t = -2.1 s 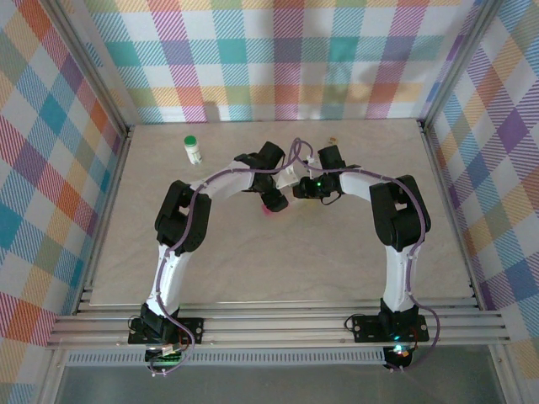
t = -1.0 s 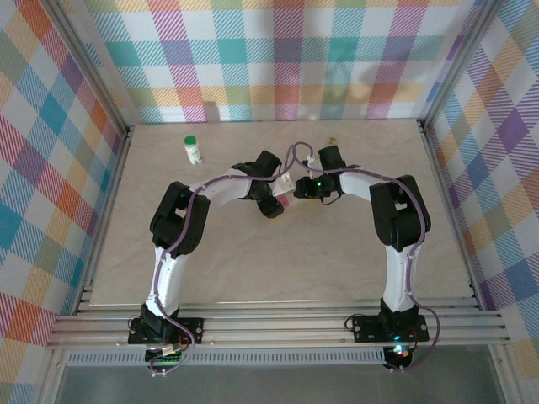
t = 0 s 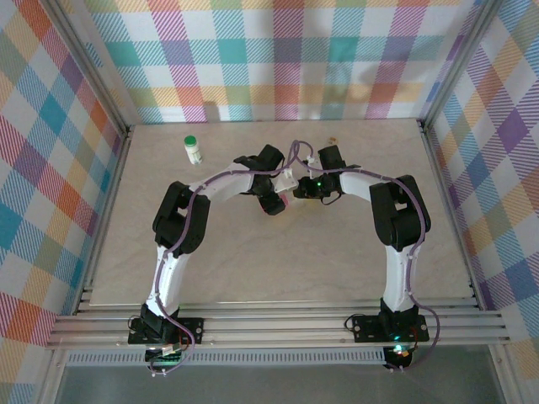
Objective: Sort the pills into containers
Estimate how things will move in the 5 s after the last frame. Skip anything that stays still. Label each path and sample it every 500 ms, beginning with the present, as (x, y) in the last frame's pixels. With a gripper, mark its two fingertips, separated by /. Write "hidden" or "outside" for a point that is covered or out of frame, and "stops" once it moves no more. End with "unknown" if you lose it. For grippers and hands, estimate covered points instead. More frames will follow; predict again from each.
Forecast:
robot's left gripper: (271, 194)/(279, 209) (272, 198)/(277, 208) (272, 199)/(276, 207) (270, 198)/(275, 204) (265, 191)/(274, 199) (264, 178)/(273, 187) (262, 177)/(272, 186) (259, 172)/(271, 182) (199, 126)/(229, 128) (172, 133)/(198, 126) (182, 145)/(199, 139)
robot's right gripper: (294, 194)/(302, 194) (294, 194)/(302, 194) (295, 193)/(302, 193) (295, 193)/(302, 193) (295, 192)/(302, 192) (295, 192)/(302, 192) (294, 192)/(302, 192) (295, 193)/(305, 193) (299, 181)/(313, 180) (297, 192)/(311, 182) (294, 193)/(308, 181)

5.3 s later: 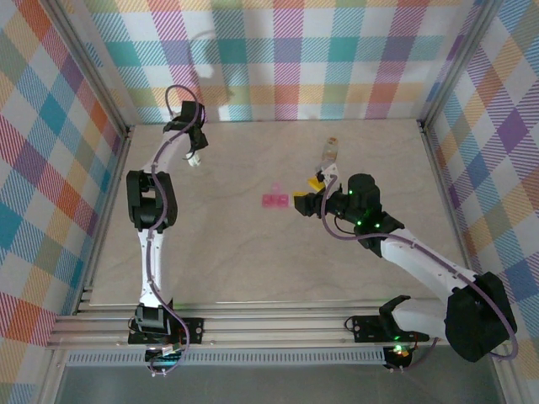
white pill bottle with green cap: (193, 151) hidden hidden hidden (275, 221) (275, 221) (275, 221) (276, 220) (276, 210) (274, 211) (273, 218)
robot's left gripper: (185, 147)/(195, 144) (210, 169)/(223, 168) (250, 204)/(263, 203) (267, 214)/(282, 213) (259, 203)/(287, 201) (205, 196)/(237, 193) (199, 207)/(231, 210) (197, 207)/(229, 210) (230, 207)/(255, 225) (257, 218)/(269, 245) (266, 212)/(274, 238)
robot's right gripper: (293, 194)/(307, 182) (303, 189)/(320, 180) (320, 191)/(339, 185) (321, 198)/(341, 192) (321, 200)/(341, 196) (288, 203)/(307, 197) (267, 217)/(285, 209) (271, 223)/(282, 217) (272, 210)/(277, 199) (280, 220)/(275, 206) (277, 230)/(270, 217)

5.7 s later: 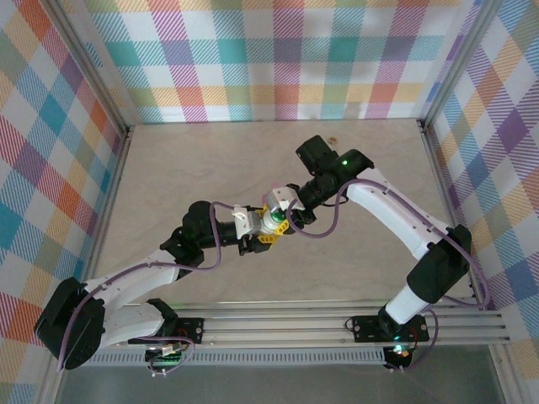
white pill bottle with green cap: (270, 221) (272, 222) (273, 224) (270, 211) (268, 197) (273, 190) (281, 189) (284, 192) (290, 194) stops
robot's left gripper: (275, 220)/(278, 237) (274, 220)/(278, 238) (275, 223)/(277, 240) (271, 217)/(276, 233) (264, 199)/(273, 211) (271, 189)/(280, 201) (279, 190)/(288, 202) (281, 192)/(290, 204) (289, 192)/(297, 204) (292, 195)/(300, 207) (287, 197)/(296, 208)
robot's right gripper: (275, 231)/(268, 218) (275, 231)/(269, 218) (278, 233)/(271, 219) (281, 228)/(272, 201) (275, 178)/(290, 156) (267, 164)/(284, 162) (267, 163)/(279, 163) (271, 166)/(280, 166) (280, 165)/(290, 163) (285, 168)/(296, 164) (274, 170)/(292, 161)

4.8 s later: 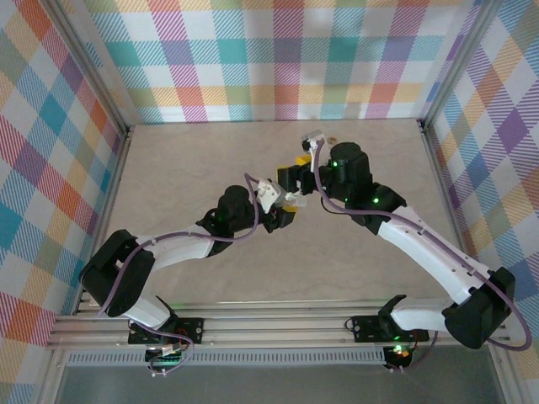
white pill bottle with green cap: (291, 194) (291, 192) (289, 192) (288, 191) (284, 197) (281, 203) (279, 204) (278, 202) (279, 200) (280, 198) (278, 195)
robot's left gripper: (288, 197)/(296, 208) (285, 202)/(293, 212) (285, 200)/(293, 212) (286, 201)/(294, 213) (283, 207)/(290, 218) (282, 212)/(289, 223) (278, 214)/(286, 225) (278, 210)/(286, 222) (276, 207)/(284, 220) (270, 209)/(279, 220) (264, 211)/(273, 220)
robot's right gripper: (277, 170)/(294, 161) (304, 159)/(325, 156) (303, 173)/(321, 174) (288, 177)/(304, 175) (281, 182)/(301, 175) (278, 187)/(298, 175) (274, 189)/(294, 175) (275, 186)/(296, 175) (292, 175)/(316, 169) (312, 190)/(337, 186) (310, 199)/(333, 195)

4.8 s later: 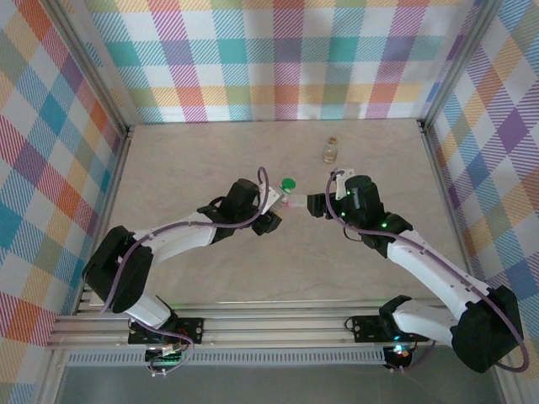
white pill bottle with green cap: (281, 193) (272, 199) (269, 199) (265, 199) (264, 199) (264, 199) (263, 200) (261, 200) (264, 200) stops
robot's left gripper: (268, 208)/(278, 217) (256, 215)/(266, 223) (255, 213)/(265, 221) (252, 211)/(262, 219) (252, 209)/(262, 217) (251, 209)/(261, 217) (250, 209)/(260, 217) (247, 207)/(256, 216) (250, 206)/(258, 215) (255, 209)/(264, 218) (252, 209)/(261, 218)
robot's right gripper: (311, 196)/(334, 192) (311, 197)/(334, 192) (311, 195)/(334, 192) (310, 196)/(333, 192) (310, 197)/(332, 193) (310, 198)/(333, 194) (310, 197)/(332, 194) (310, 198)/(332, 194) (307, 200)/(329, 196) (304, 202)/(321, 199) (299, 195)/(307, 178)

